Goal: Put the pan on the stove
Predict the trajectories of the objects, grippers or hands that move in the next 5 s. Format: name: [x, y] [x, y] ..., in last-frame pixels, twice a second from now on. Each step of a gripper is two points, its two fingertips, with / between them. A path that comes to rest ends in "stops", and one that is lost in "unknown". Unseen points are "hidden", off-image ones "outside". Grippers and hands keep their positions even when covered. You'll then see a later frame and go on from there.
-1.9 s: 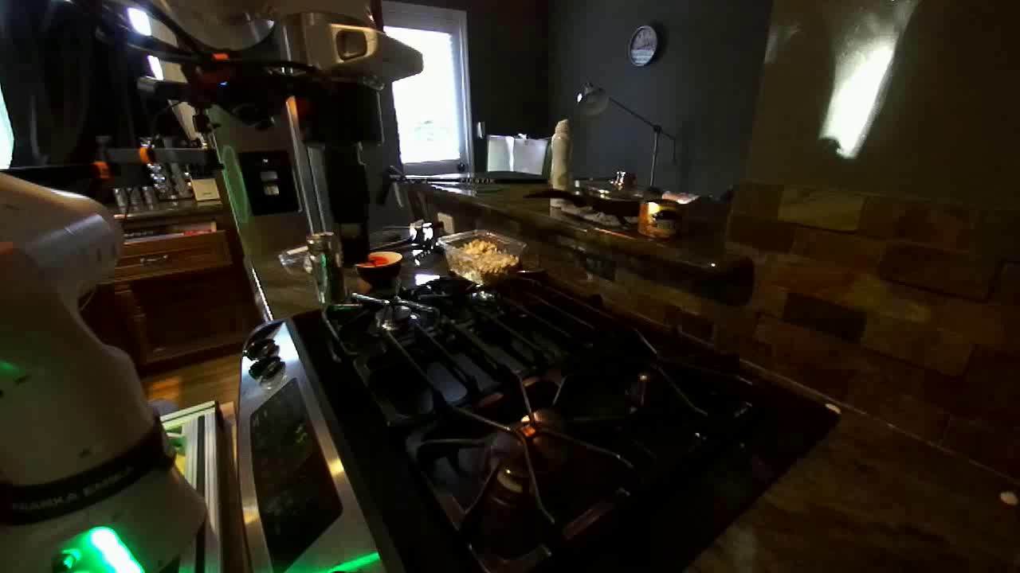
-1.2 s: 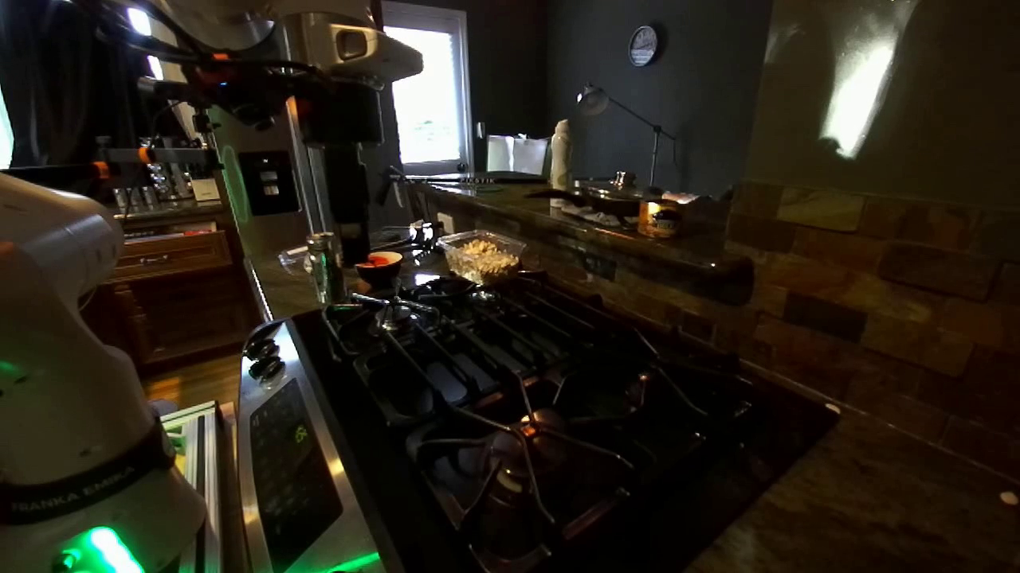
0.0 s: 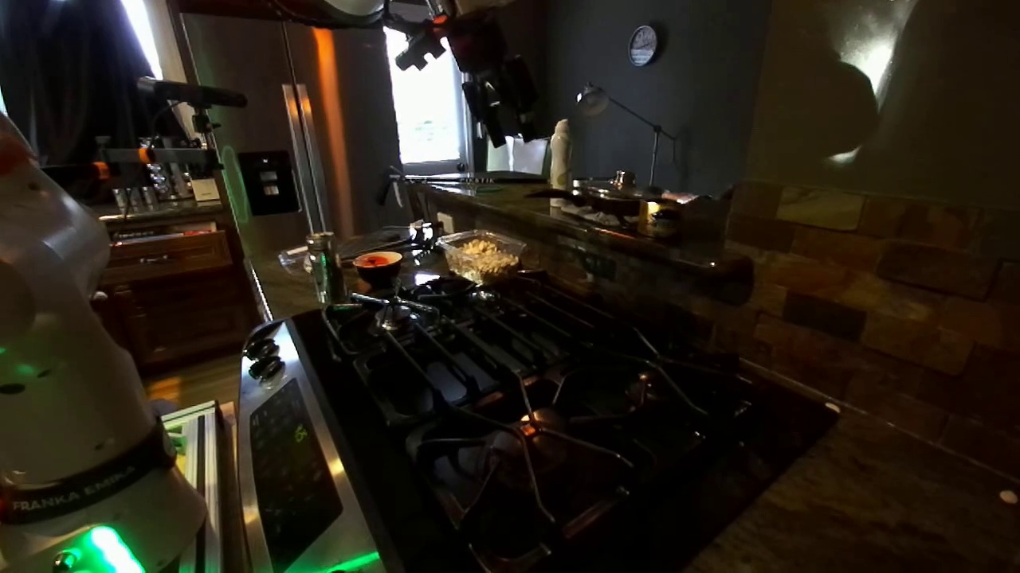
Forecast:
gripper: [533, 140]/[504, 146] [540, 133]/[514, 138] [561, 151]/[535, 150] [587, 182]/[559, 178] [578, 184]/[551, 179] [576, 196]/[559, 188] [589, 212]/[571, 205] [592, 214]/[579, 208] [589, 210]/[583, 208] stops

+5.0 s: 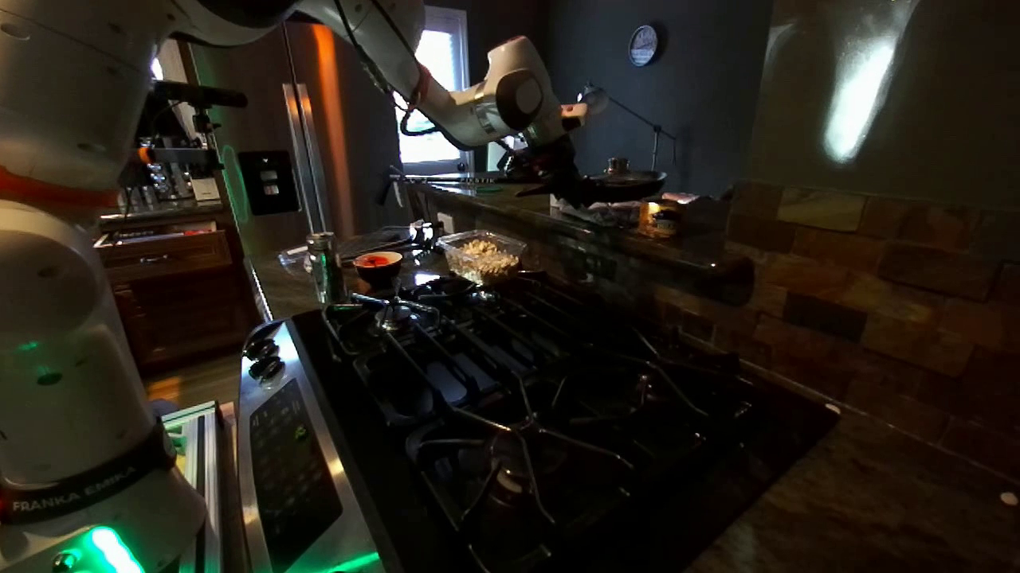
black frying pan with glass lid: [607, 186] [586, 177] [556, 204] [551, 223] [548, 224] [545, 211] [526, 269] [523, 288] [522, 295] [525, 305] [531, 304]
gripper: [583, 213]/[583, 213] [566, 203]/[566, 203] [536, 235]/[536, 235] [530, 256]/[530, 256] [529, 262]/[529, 262] [516, 250]/[516, 250] [492, 312]/[492, 312] [491, 334]/[491, 334] [488, 333]/[488, 333] [489, 344]/[489, 344] [504, 351]/[483, 345]

